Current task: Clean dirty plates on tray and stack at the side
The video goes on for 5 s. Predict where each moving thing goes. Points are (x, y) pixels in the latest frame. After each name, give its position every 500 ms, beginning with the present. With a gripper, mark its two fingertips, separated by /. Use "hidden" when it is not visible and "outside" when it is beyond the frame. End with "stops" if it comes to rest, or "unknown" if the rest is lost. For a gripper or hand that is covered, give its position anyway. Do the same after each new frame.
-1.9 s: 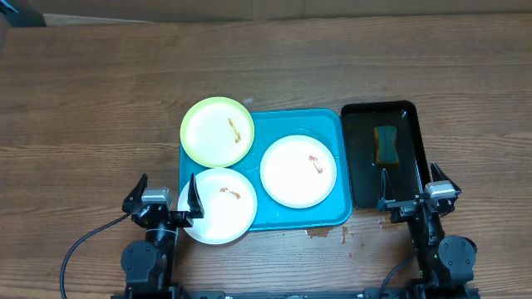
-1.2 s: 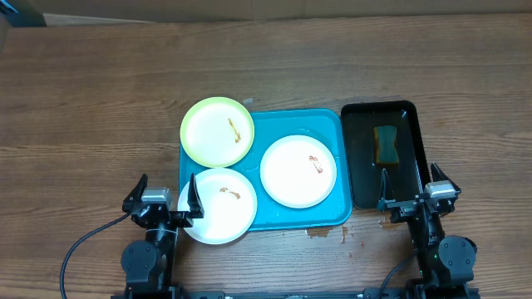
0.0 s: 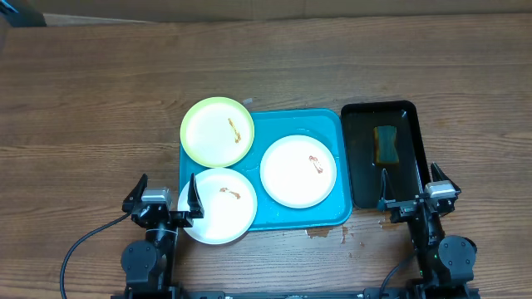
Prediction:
robot's left gripper: (146, 177)/(190, 175) (146, 177)/(190, 175) (152, 175)/(195, 175) (157, 159)/(206, 171) (197, 133)/(229, 124) (244, 164)/(260, 162) (253, 162)/(269, 161) (256, 169)/(267, 169) (258, 171)/(264, 171) (258, 169)/(263, 169) (262, 168)/(263, 168)

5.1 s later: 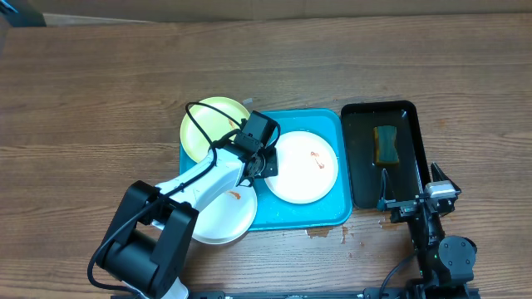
robot's left gripper: (263, 165)/(263, 165) (260, 164)/(262, 164) (259, 164)/(262, 164) (259, 164)/(262, 164) (256, 164)/(263, 164) (254, 167)/(263, 167) stops
robot's right gripper: (386, 171)/(432, 165) (386, 171)/(432, 165) (386, 170)/(431, 166) (406, 140)/(457, 141) (391, 117)/(430, 121) (377, 150)/(406, 154) (384, 162)/(385, 162) (380, 150)/(390, 152) (380, 140)/(388, 142) (373, 130)/(393, 134) (369, 133)/(396, 138)

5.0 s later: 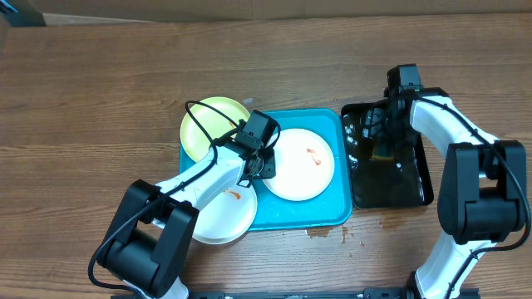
green and yellow sponge: (383, 142) (384, 158) (384, 155) (390, 156) (387, 154) (383, 158) (382, 161) (381, 165) (381, 164) (385, 154) (381, 154)
robot's right gripper: (369, 133)/(396, 138) (379, 155)/(389, 157) (384, 155)/(384, 155) (391, 154)/(391, 154) (390, 149)/(390, 149) (384, 156)/(384, 156) (377, 161)/(389, 161) (377, 161)/(387, 161) (383, 164)/(383, 164) (387, 150)/(387, 150) (383, 152)/(383, 152)

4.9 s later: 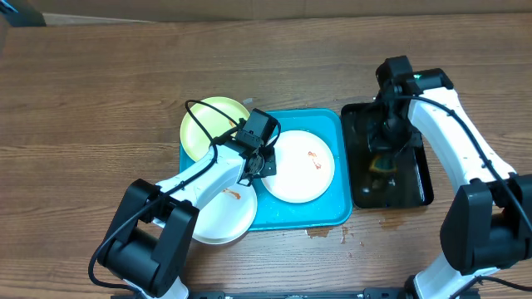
green and yellow sponge: (383, 154) (372, 152) (347, 149) (321, 153) (318, 155) (320, 159) (321, 158) (320, 156) (316, 159) (309, 168) (304, 167)
robot's right gripper: (385, 151)/(385, 151) (376, 148)/(376, 148) (345, 145)/(345, 145) (313, 145)/(313, 145) (319, 150)/(319, 150) (322, 154)/(322, 154) (322, 155)/(322, 155) (321, 156)/(321, 155) (316, 157)/(318, 157) (307, 172)/(309, 171) (291, 163)/(293, 162)

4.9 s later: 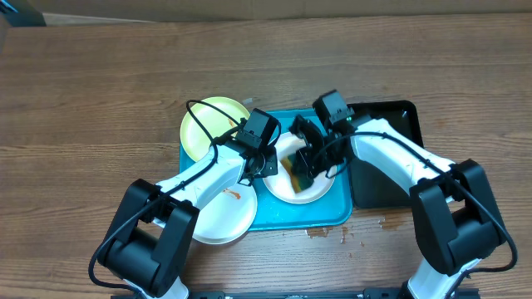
pale pink-white plate: (298, 167) (299, 167) (299, 167) (299, 167) (299, 167) (299, 167) (298, 167) (301, 136) (338, 115) (371, 122) (402, 133)
green and yellow sponge: (297, 172) (332, 149) (380, 146) (381, 152) (381, 154) (381, 154) (381, 154) (381, 154) (381, 154) hidden hidden
robot's left gripper: (261, 166)/(261, 166) (261, 166)/(262, 166) (260, 166)/(262, 166) (255, 167)/(267, 166) (253, 167)/(268, 166) (259, 168)/(262, 167) (262, 168)/(262, 168) (262, 130)/(262, 130) (299, 102)/(300, 102) (336, 113)/(336, 113) (365, 122)/(366, 123)
robot's right gripper: (295, 172)/(297, 171) (332, 147)/(333, 147) (378, 144)/(379, 145) (379, 146)/(397, 150) (421, 106)/(457, 123) stops

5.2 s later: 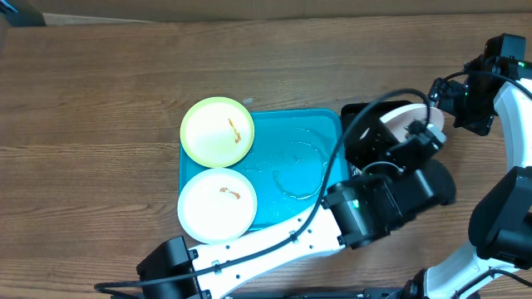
pale pink-white plate: (405, 135) (407, 134) (382, 127) (319, 111) (184, 85) (152, 109) (120, 133) stops
robot's left gripper: (375, 122)/(375, 122) (388, 117)/(388, 117) (357, 112)/(357, 112) (285, 98)/(285, 98) (144, 97)/(145, 97) (76, 137)/(76, 136) (88, 160)/(108, 133) (151, 168)/(164, 156) (166, 195)/(183, 183) (181, 229)/(203, 217) (179, 237)/(192, 228)

